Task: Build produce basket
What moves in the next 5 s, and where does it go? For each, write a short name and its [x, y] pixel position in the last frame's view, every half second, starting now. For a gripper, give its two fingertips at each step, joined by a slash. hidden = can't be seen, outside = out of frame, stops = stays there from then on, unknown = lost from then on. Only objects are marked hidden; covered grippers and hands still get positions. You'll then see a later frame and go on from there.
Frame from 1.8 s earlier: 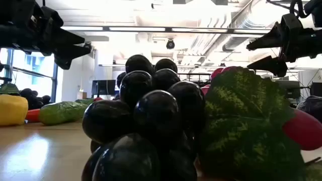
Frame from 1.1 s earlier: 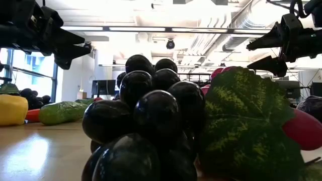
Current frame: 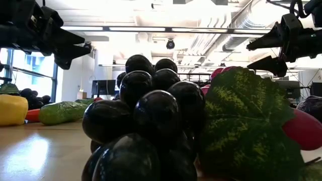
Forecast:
robot's right gripper: [246, 49]/[246, 67] [246, 49]/[246, 67] [246, 49]/[246, 67] [246, 48]/[247, 67] [245, 47]/[247, 69] [245, 45]/[248, 70] [244, 32]/[246, 58] [247, 15]/[252, 40] [242, 24]/[257, 41] [237, 44]/[254, 52] [236, 64]/[252, 67]

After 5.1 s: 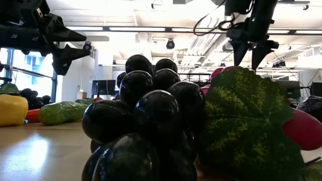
robot's right gripper: [236, 68]/[252, 70] [237, 83]/[253, 83] [234, 94]/[254, 91] [221, 91]/[242, 94] [223, 103]/[244, 104] [235, 100]/[255, 98] [247, 102]/[264, 97] [254, 110]/[271, 103] [258, 112]/[269, 107] [262, 110]/[269, 106] [250, 89]/[259, 87]

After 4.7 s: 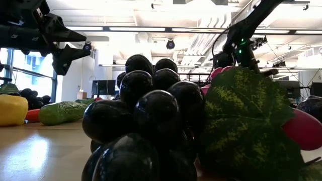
orange-brown oval fruit: hidden hidden [205, 43] [195, 41] [187, 63] [186, 66] hidden hidden hidden hidden hidden
robot's left gripper: [90, 53]/[87, 41] [90, 53]/[87, 41] [91, 53]/[88, 42] [91, 53]/[88, 42] [91, 54]/[88, 42] [91, 54]/[88, 42] [90, 52]/[86, 41] [90, 50]/[82, 33] [90, 45]/[83, 20] [88, 38]/[83, 10] [57, 63]/[66, 47]
robot's right gripper: [258, 104]/[266, 100] [238, 74]/[248, 74] [202, 42]/[210, 47] [192, 41]/[200, 47] [182, 62]/[194, 69] [181, 65]/[194, 72] [179, 63]/[196, 73] [174, 59]/[192, 71] [167, 42]/[183, 55] [168, 32]/[184, 45] [172, 35]/[187, 47]

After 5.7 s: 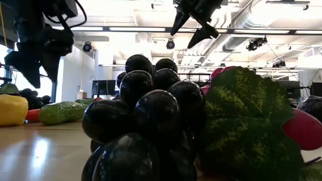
black grape bunch with leaf: [26, 99] [26, 99] [26, 99] [27, 98] [36, 92] [69, 68] [103, 50] [123, 46] [137, 49] [142, 56] hidden
robot's left gripper: [39, 89]/[53, 83] [28, 102]/[43, 104] [23, 109]/[33, 113] [27, 110]/[29, 111] [41, 98]/[43, 98] [82, 65]/[84, 64] [112, 42]/[113, 41] [129, 43]/[130, 42] [142, 45]/[143, 44] [145, 51]/[147, 48] [144, 51]/[148, 47]
robot's right gripper: [172, 36]/[187, 47] [173, 36]/[188, 48] [173, 36]/[188, 48] [173, 36]/[188, 48] [173, 36]/[187, 48] [173, 35]/[188, 48] [171, 27]/[187, 44] [178, 20]/[196, 40] [188, 19]/[208, 40] [191, 38]/[213, 56] [201, 69]/[227, 78]

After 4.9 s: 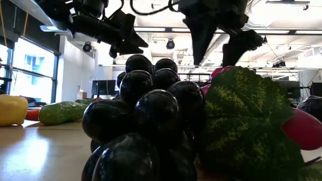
oblong red produce: hidden hidden hidden hidden hidden hidden [182, 58] [177, 62] [176, 67] hidden hidden
robot's left gripper: [144, 51]/[148, 47] [146, 46]/[151, 42] [141, 30]/[145, 25] [130, 18]/[133, 13] [124, 22]/[127, 16] [113, 36]/[115, 32] [97, 47]/[100, 45] [94, 49]/[97, 47] [92, 57]/[97, 56] [91, 70]/[98, 69] [93, 79]/[101, 77]
robot's right gripper: [199, 65]/[225, 75] [206, 85]/[231, 89] [211, 116]/[236, 112] [211, 128]/[231, 125] [218, 122]/[221, 122] [203, 96]/[207, 97] [180, 59]/[183, 59] [175, 64]/[178, 64] [180, 72]/[184, 73] [181, 74]/[187, 75] [182, 74]/[187, 75]

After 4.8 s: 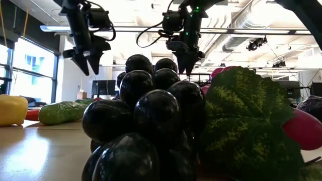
lumpy red fruit: [99, 103] [99, 103] [99, 103] [99, 103] [99, 103] [99, 103] [99, 103] [101, 97] [113, 70] [131, 52] [140, 50]
robot's left gripper: [89, 75]/[97, 74] [100, 79]/[108, 77] [99, 79]/[108, 77] [99, 79]/[110, 76] [94, 90]/[106, 89] [89, 102]/[101, 103] [91, 106]/[103, 108] [95, 102]/[103, 103] [108, 69]/[116, 67] [129, 53]/[135, 48] [137, 56]/[143, 50]
robot's right gripper: [181, 74]/[188, 75] [181, 74]/[187, 75] [180, 74]/[186, 75] [180, 74]/[185, 75] [178, 73]/[184, 75] [177, 73]/[183, 74] [177, 73]/[183, 74] [177, 73]/[183, 74] [180, 73]/[188, 75] [184, 61]/[194, 64] [195, 56]/[207, 56]

